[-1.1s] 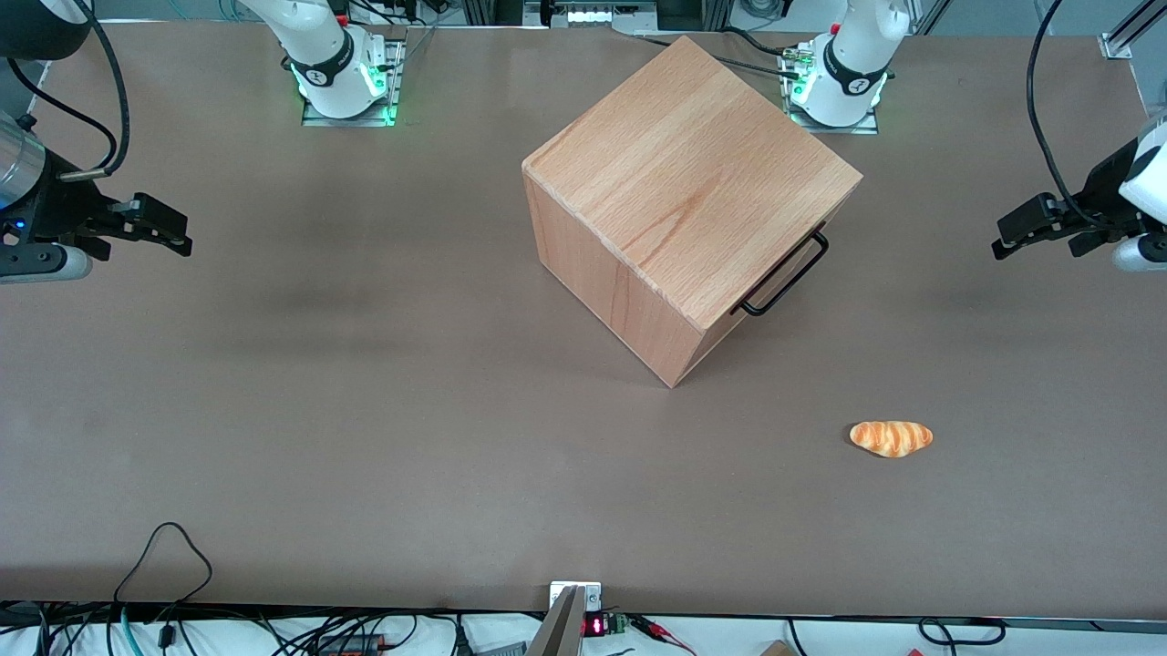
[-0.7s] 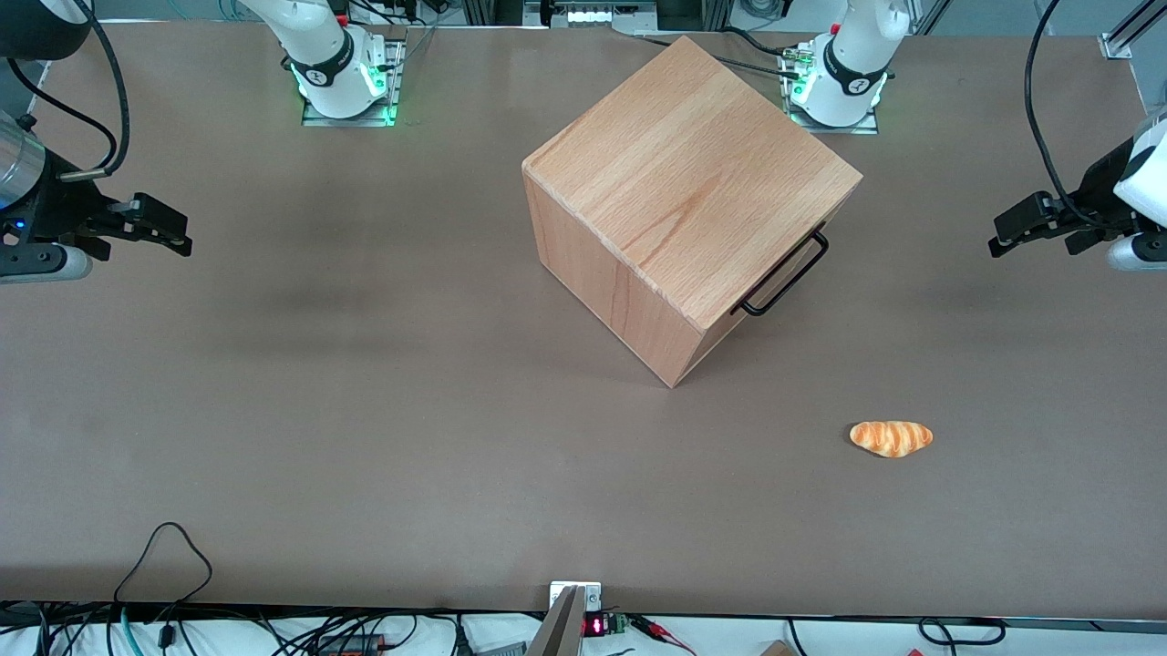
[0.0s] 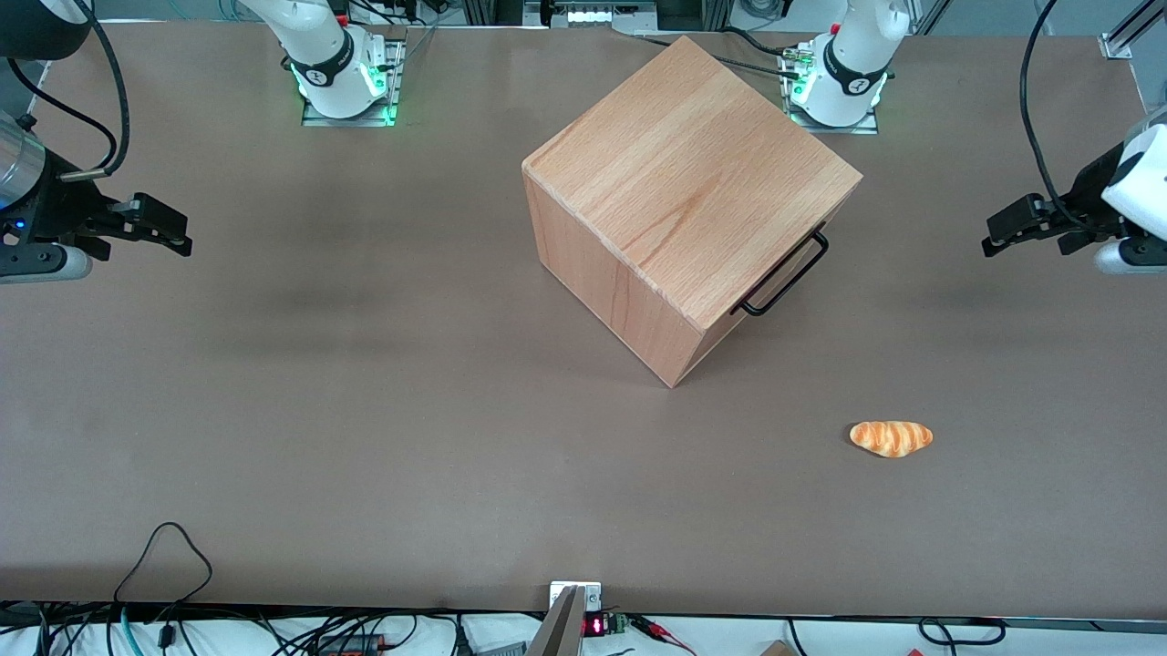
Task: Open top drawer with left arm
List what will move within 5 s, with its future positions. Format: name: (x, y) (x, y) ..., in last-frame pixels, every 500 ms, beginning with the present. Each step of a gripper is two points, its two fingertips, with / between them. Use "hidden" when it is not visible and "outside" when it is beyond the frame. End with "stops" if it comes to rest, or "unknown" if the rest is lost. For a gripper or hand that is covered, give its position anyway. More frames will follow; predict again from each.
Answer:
wooden drawer with black handle: (695, 204) (695, 204) (695, 204) (695, 204) (695, 204) (695, 204) (695, 204) (696, 205) (723, 228) (761, 261) (789, 285)
gripper: (988, 249)/(1058, 247) (928, 263)/(993, 271) (849, 271)/(904, 296) (821, 279)/(868, 314) (794, 271)/(837, 308) (790, 270)/(832, 307) (785, 276)/(826, 314) (784, 284)/(824, 323) (806, 306)/(849, 342) (858, 330)/(906, 360) (900, 354)/(954, 379)

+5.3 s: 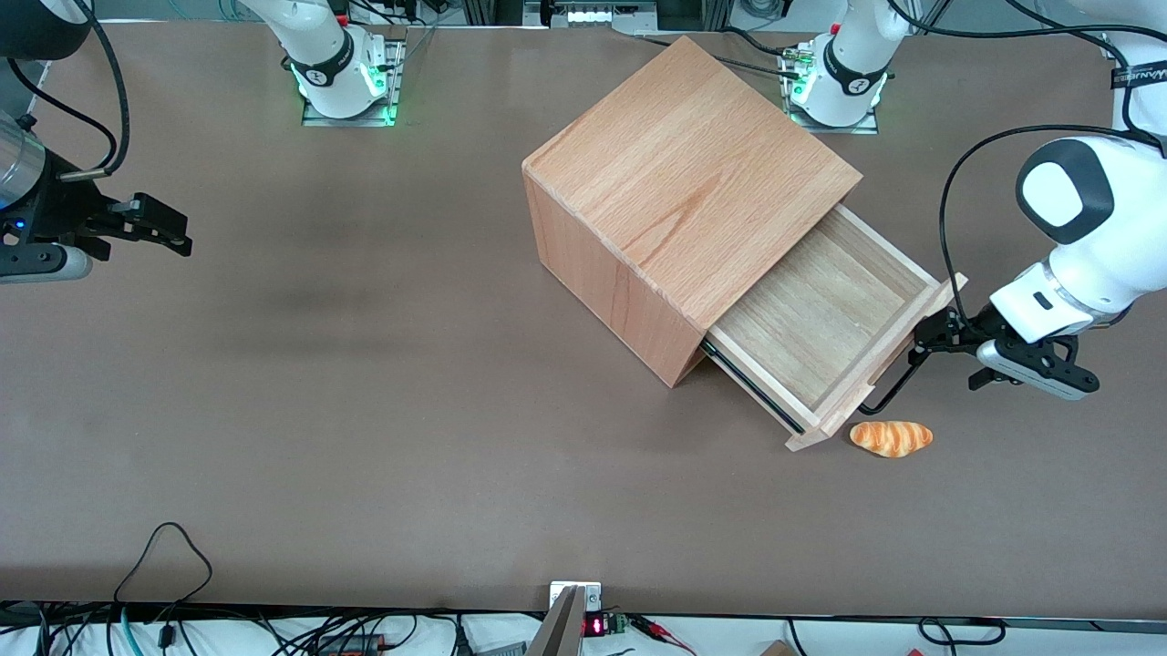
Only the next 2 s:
gripper: (913, 359)/(969, 383) (949, 373)/(1011, 394) (954, 343)/(1013, 363) (994, 273)/(1060, 285) (994, 224)/(1065, 225)

